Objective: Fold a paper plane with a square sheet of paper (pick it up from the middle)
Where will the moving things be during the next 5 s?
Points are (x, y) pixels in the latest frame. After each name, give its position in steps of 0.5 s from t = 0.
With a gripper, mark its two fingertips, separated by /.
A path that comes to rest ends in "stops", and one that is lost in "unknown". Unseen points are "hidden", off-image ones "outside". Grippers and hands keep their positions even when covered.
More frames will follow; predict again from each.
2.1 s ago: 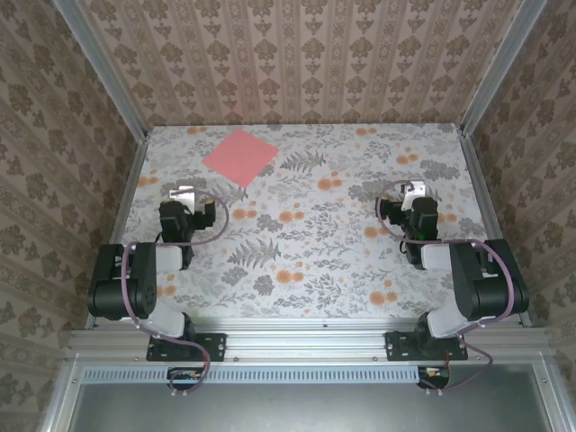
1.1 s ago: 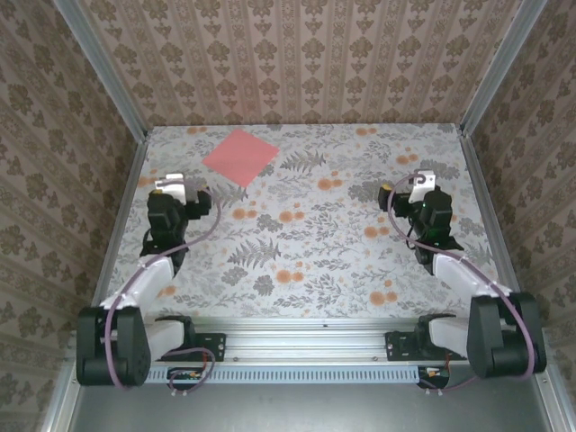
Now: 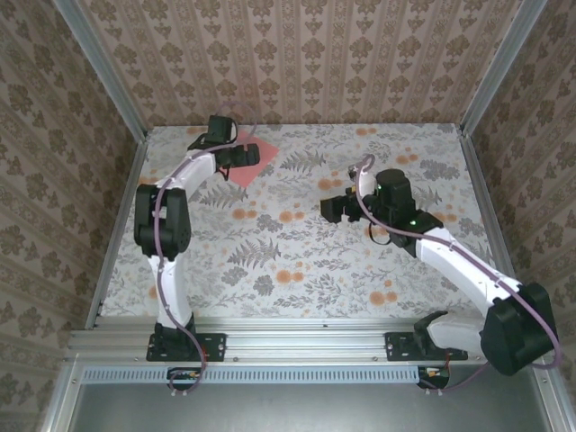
pink square paper sheet: (240, 158) (242, 159) (247, 168) (255, 184) (262, 199) (270, 212) (276, 224) (276, 224) (281, 227) (291, 235) (306, 239)
robot's left gripper: (225, 160)/(252, 156) (227, 163)/(253, 161) (225, 169)/(251, 168) (228, 178)/(255, 178) (241, 205)/(269, 204) (262, 236)/(291, 230) (266, 218)/(297, 224) (258, 216)/(286, 226) (260, 226)/(289, 231) (275, 242)/(305, 239) (292, 246)/(322, 242)
robot's right gripper: (321, 202)/(345, 192) (306, 196)/(331, 187) (305, 194)/(329, 185) (308, 193)/(333, 185) (318, 208)/(343, 200) (329, 224)/(354, 215) (335, 234)/(360, 225) (332, 236)/(356, 229) (331, 236)/(354, 230) (332, 241)/(355, 235) (335, 246)/(358, 240)

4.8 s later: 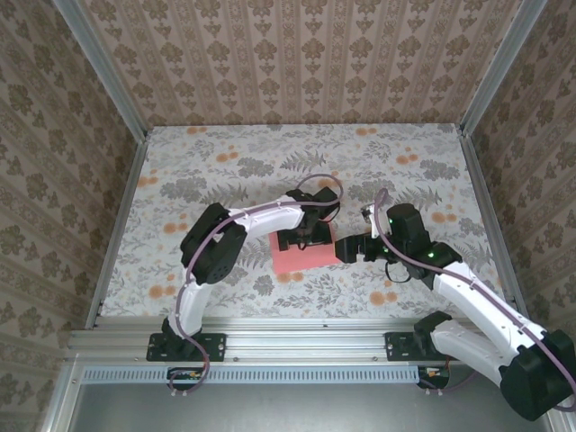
pink square paper sheet: (306, 239) (306, 239) (306, 239) (306, 239) (306, 239) (306, 239) (305, 238) (304, 237) (303, 233) (291, 224) (299, 235)
robot's left gripper: (288, 246)/(319, 242) (279, 231)/(311, 228) (249, 224)/(280, 227) (242, 242)/(269, 243) (236, 243)/(262, 242) (238, 243)/(264, 242) (239, 243)/(264, 242) (240, 244)/(265, 243) (238, 247)/(263, 245) (232, 231)/(257, 227) (256, 234)/(274, 229)
robot's right gripper: (334, 246)/(357, 240) (330, 249)/(354, 244) (309, 244)/(338, 238) (294, 243)/(324, 236) (289, 240)/(318, 234) (291, 240)/(320, 235) (291, 238)/(319, 234) (293, 237)/(313, 233) (295, 231)/(305, 229) (286, 217)/(293, 218) (299, 234)/(305, 236)

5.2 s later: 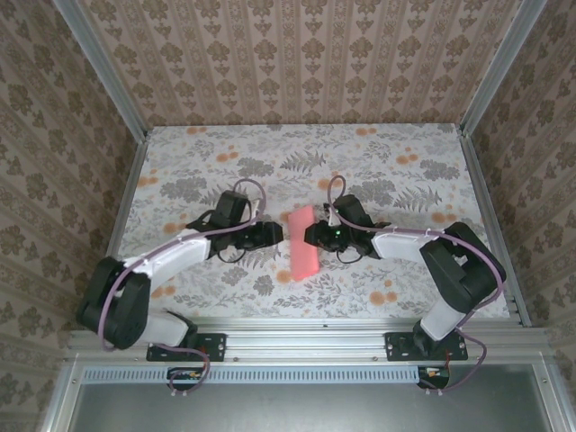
pink square paper sheet: (303, 242) (309, 247) (309, 247) (310, 248) stops
robot's left gripper: (270, 240)/(282, 236) (293, 241)/(299, 239) (296, 249)/(301, 248) (291, 242)/(297, 241) (286, 239)/(291, 238) (287, 239)/(292, 238) (300, 246)/(303, 246) (301, 252)/(304, 251) stops
robot's right gripper: (304, 238)/(309, 240) (310, 243)/(316, 246) (310, 244)/(316, 246) (311, 245)/(317, 247) (313, 246)/(317, 248) (313, 246)/(318, 248) (313, 246)/(317, 248) (313, 246)/(317, 248) (313, 246)/(320, 249) (322, 242)/(333, 244) (318, 240)/(322, 241)

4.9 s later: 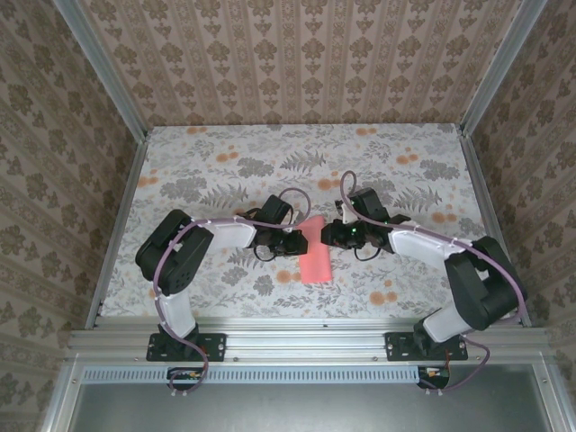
robot's right gripper: (320, 239)/(324, 240) (316, 240)/(319, 241) (319, 244)/(323, 244) (321, 245)/(324, 245) (318, 249)/(321, 250) (320, 256)/(324, 257) (318, 263)/(321, 263) (321, 270)/(324, 270) (328, 282)/(331, 282) (318, 258)/(321, 259) (319, 269)/(322, 269)

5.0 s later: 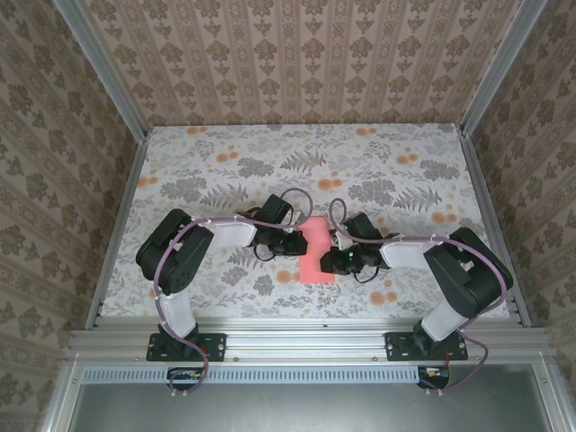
robot's left gripper: (302, 252)/(304, 252) (300, 252)/(303, 252) (299, 252)/(301, 252) (297, 252)/(300, 252) (304, 259)/(307, 259) (302, 270)/(304, 270) stops
robot's right gripper: (319, 269)/(322, 270) (329, 270)/(332, 270) (316, 255)/(319, 256) (316, 257)/(319, 258) (315, 259)/(317, 260) (314, 260)/(317, 261) (312, 251)/(314, 252) (315, 249)/(317, 250) (320, 238)/(322, 239) (312, 238)/(314, 238) (316, 234)/(318, 235)

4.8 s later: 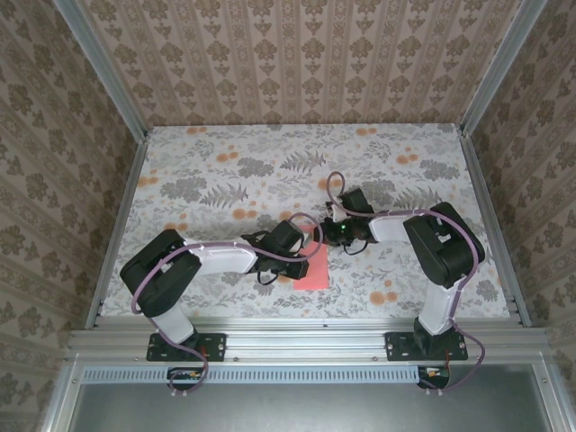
pink square paper sheet: (310, 257) (310, 257) (311, 261) (312, 264) (311, 267) (310, 268) (310, 268) (310, 266) (311, 262) (312, 258) (313, 243)
robot's left gripper: (300, 270)/(302, 271) (299, 271)/(302, 272) (300, 270)/(302, 271) (298, 272)/(301, 273) (296, 275)/(300, 277) (293, 275)/(298, 276) (288, 279)/(293, 281) (294, 281)/(298, 282) (299, 280)/(303, 280) (299, 278)/(304, 278) (282, 258)/(294, 258)
robot's right gripper: (313, 238)/(315, 239) (323, 225)/(325, 226) (326, 223)/(329, 224) (335, 243)/(346, 246) (342, 250)/(354, 256) (327, 262)/(340, 268) (319, 261)/(332, 267) (313, 256)/(324, 261) (308, 262)/(318, 266) (316, 264)/(319, 265) (319, 247)/(319, 247)

